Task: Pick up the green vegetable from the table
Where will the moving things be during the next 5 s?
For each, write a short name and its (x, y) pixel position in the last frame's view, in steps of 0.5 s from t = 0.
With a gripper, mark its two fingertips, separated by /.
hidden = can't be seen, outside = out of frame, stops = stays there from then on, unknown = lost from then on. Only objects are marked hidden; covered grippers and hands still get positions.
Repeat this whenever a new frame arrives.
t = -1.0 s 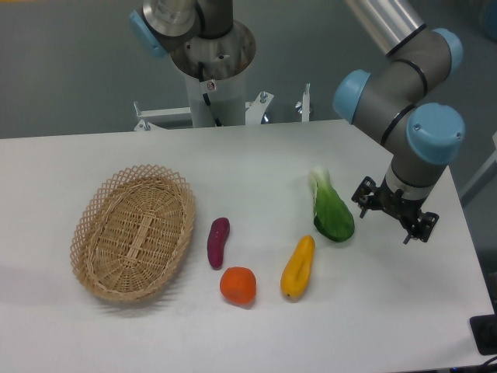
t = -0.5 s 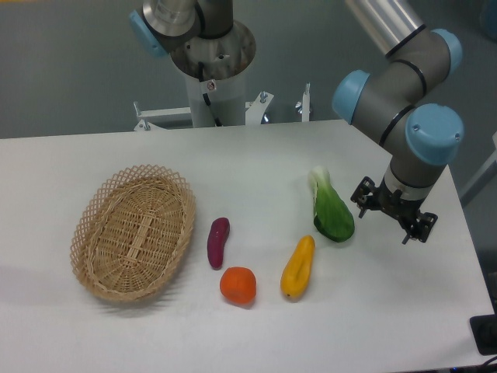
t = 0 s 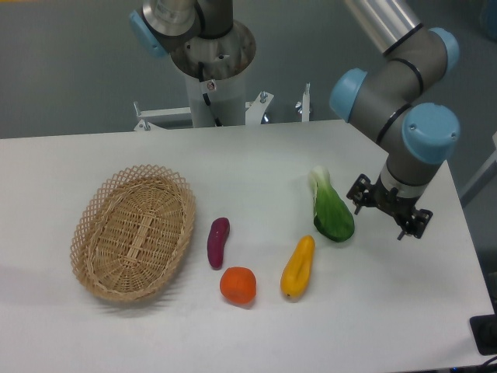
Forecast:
green bok choy: (331, 208) (331, 208) (331, 208) (331, 208) (330, 208) (328, 207) (325, 209) (321, 211) (332, 214) (346, 220) (348, 237)
gripper: (401, 236)/(362, 213) (380, 206)/(343, 185) (370, 192)/(333, 174) (361, 188)/(324, 174) (349, 188)/(313, 177) (349, 188)/(312, 179) (338, 192)/(306, 185) (330, 192)/(315, 189) (342, 193)/(328, 190) (358, 195)/(343, 192) (368, 219)/(352, 215)

